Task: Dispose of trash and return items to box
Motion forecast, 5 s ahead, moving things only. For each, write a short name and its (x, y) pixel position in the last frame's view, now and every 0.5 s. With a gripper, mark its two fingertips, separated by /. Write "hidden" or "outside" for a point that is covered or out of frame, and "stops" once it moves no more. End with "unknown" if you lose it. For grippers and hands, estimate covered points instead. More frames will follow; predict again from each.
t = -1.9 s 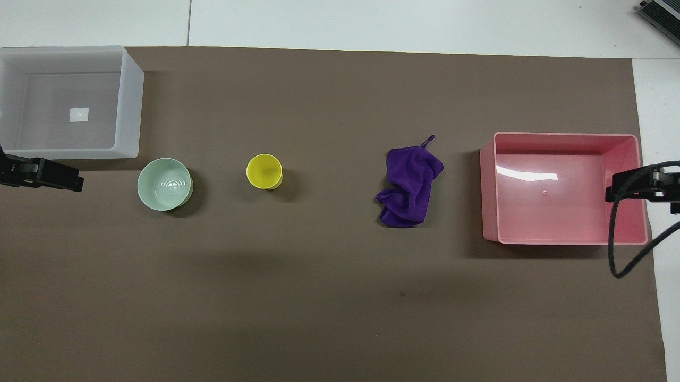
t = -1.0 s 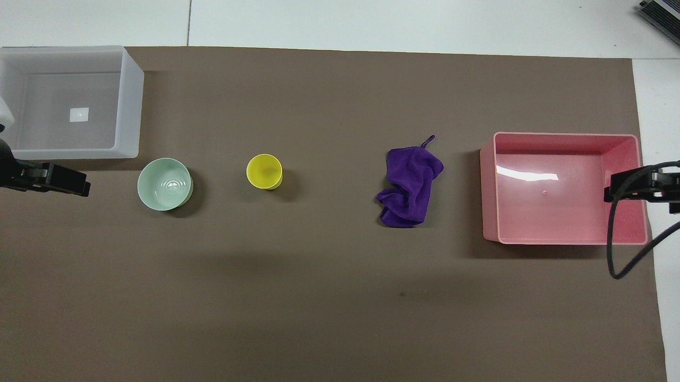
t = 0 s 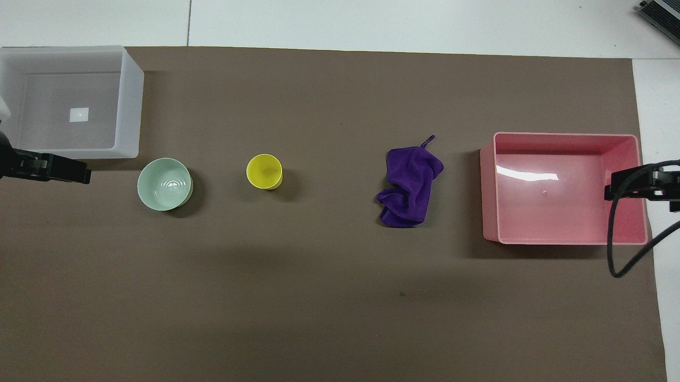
pale green bowl: (165, 185) (165, 185) (165, 185) (165, 185) (165, 185) (165, 185) (164, 184) (162, 180) (142, 152) (94, 106) (62, 74)
purple cloth: (410, 186) (410, 186) (410, 186) (410, 186) (410, 186) (410, 186) (410, 186) (411, 186) (415, 184) (431, 177) (457, 168)
robot's left gripper: (84, 173)/(26, 169) (89, 175)/(32, 170) (93, 172)/(36, 167) (118, 167)/(67, 162) (148, 172)/(104, 169) (155, 172)/(114, 170) (157, 178)/(124, 178) (144, 179)/(142, 179) (122, 155)/(120, 155) (69, 107)/(67, 108) (32, 73)/(30, 74)
robot's right gripper: (672, 203)/(610, 193) (673, 203)/(610, 193) (670, 204)/(608, 194) (663, 195)/(602, 186) (599, 170)/(545, 163) (507, 168)/(461, 162) (431, 176)/(393, 172) (424, 188)/(388, 187) (422, 191)/(409, 191) (438, 181)/(436, 181) (472, 164)/(468, 164)

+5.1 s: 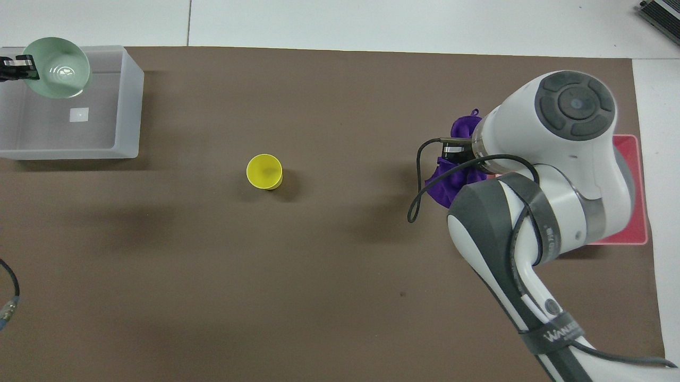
pale green bowl: (57, 68) (58, 73) (61, 77) (72, 98) (72, 103) (72, 104) (72, 104) (72, 104) (72, 104) (72, 104) hidden
yellow cup: (265, 172) (265, 172) (265, 172) (265, 172) (265, 172) (265, 172) (265, 172) (265, 172) (265, 172) (263, 172) (180, 114)
purple cloth: (463, 166) (508, 165) (541, 169) (587, 189) (569, 194) (555, 198) (549, 201) stops
robot's left gripper: (34, 76)/(33, 76) (36, 80)/(35, 81) (46, 98)/(45, 99) (49, 102)/(37, 105) (33, 86)/(5, 91) (101, 95)/(57, 96) (195, 126)/(152, 123) (259, 162)/(220, 158) (261, 174)/(235, 171) (245, 165)/(243, 165) (172, 113)/(171, 113)
robot's right gripper: (480, 162)/(476, 161) (529, 158)/(525, 158) (616, 158)/(612, 159) (604, 184)/(601, 184) (576, 198)/(573, 198) (583, 198)/(564, 197) (597, 191)/(556, 189) (619, 170)/(570, 167) (666, 166)/(609, 162) outside/(640, 173) outside/(628, 177)

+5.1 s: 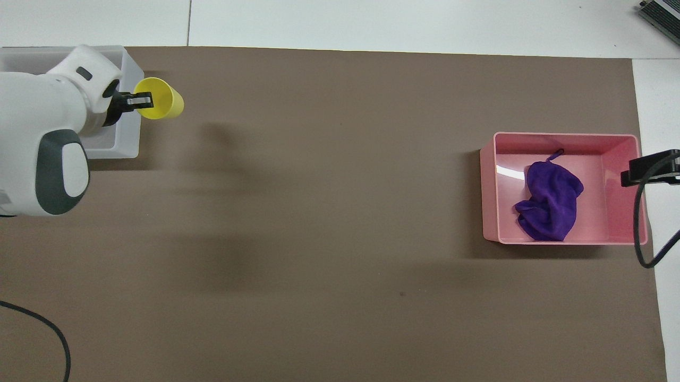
yellow cup: (158, 99) (67, 75) (50, 82) (52, 98) (60, 109) stops
robot's left gripper: (147, 101)/(146, 102) (50, 76)/(48, 76) (28, 81)/(26, 81) (29, 100)/(27, 100) (41, 110)/(39, 110) (46, 107)/(28, 110) (57, 88)/(12, 91) (83, 100)/(32, 97) (101, 136)/(46, 127) (91, 166)/(33, 157) (90, 167)/(30, 159)
robot's right gripper: outside/(627, 179) (668, 182)/(605, 181) (664, 184)/(601, 180) (659, 185)/(597, 182) stops

